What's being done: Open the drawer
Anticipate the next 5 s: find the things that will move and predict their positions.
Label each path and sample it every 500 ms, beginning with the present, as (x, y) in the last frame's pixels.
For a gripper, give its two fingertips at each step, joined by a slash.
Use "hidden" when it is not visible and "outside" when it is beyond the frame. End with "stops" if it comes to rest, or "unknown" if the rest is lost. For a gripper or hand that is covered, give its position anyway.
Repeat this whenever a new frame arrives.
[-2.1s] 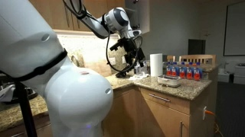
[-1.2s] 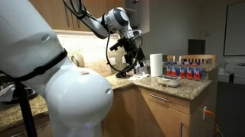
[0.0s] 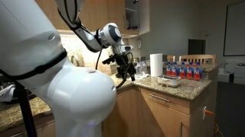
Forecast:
gripper: (134, 81)/(126, 81) (133, 90)/(125, 90) (139, 93)/(130, 95) (144, 89)/(135, 96) (145, 88)/(137, 97) (145, 89)/(137, 97) (143, 91)/(136, 100) (151, 90)/(147, 100) (150, 90)/(147, 101) (148, 93)/(145, 103) (148, 93)/(145, 103)

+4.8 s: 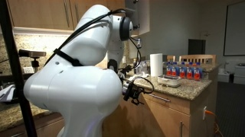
gripper: (148, 93)/(145, 103) (147, 94)/(144, 105) (150, 96)/(149, 107) (151, 94)/(152, 105) (151, 94)/(151, 105) (149, 97)/(150, 108) (151, 101)/(153, 112) (149, 98)/(151, 109) (149, 92)/(152, 102) (154, 91)/(157, 101) (157, 91)/(158, 101)

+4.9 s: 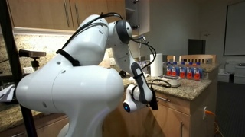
gripper: (156, 90)/(158, 100) (157, 94)/(159, 104) (159, 93)/(160, 103) (160, 96)/(160, 102) (160, 96)/(160, 98) (160, 96)/(160, 98) (160, 96)/(160, 98) (160, 96)/(160, 98) (159, 96)/(159, 98) (143, 107)/(143, 109) (136, 109)/(136, 111)

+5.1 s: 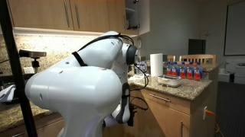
gripper: (136, 108)/(136, 111) (138, 102)/(139, 109) (141, 97)/(141, 107) (145, 94)/(146, 104) (150, 92)/(152, 101) (157, 93)/(159, 101) (159, 96)/(160, 98) (156, 98)/(157, 99) (155, 95)/(156, 99) (155, 93)/(156, 102) (156, 93)/(156, 101)

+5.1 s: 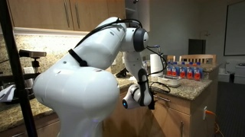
gripper: (156, 94)/(157, 100) (157, 96)/(157, 98) (157, 96)/(157, 97) (157, 96)/(157, 97) (157, 96)/(157, 97) (156, 96)/(156, 98) (145, 101)/(145, 103) (147, 99)/(147, 103) (150, 93)/(150, 101) (154, 90)/(155, 100) (158, 93)/(159, 102)

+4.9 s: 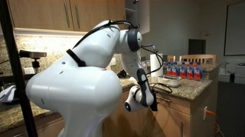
gripper: (157, 92)/(158, 102) (161, 94)/(162, 101) (161, 96)/(161, 99) (161, 96)/(161, 98) (161, 96)/(161, 98) (160, 96)/(161, 98) (160, 96)/(160, 98) (156, 98)/(156, 100) (138, 106)/(139, 107) (142, 102)/(142, 107) (147, 97)/(148, 107)

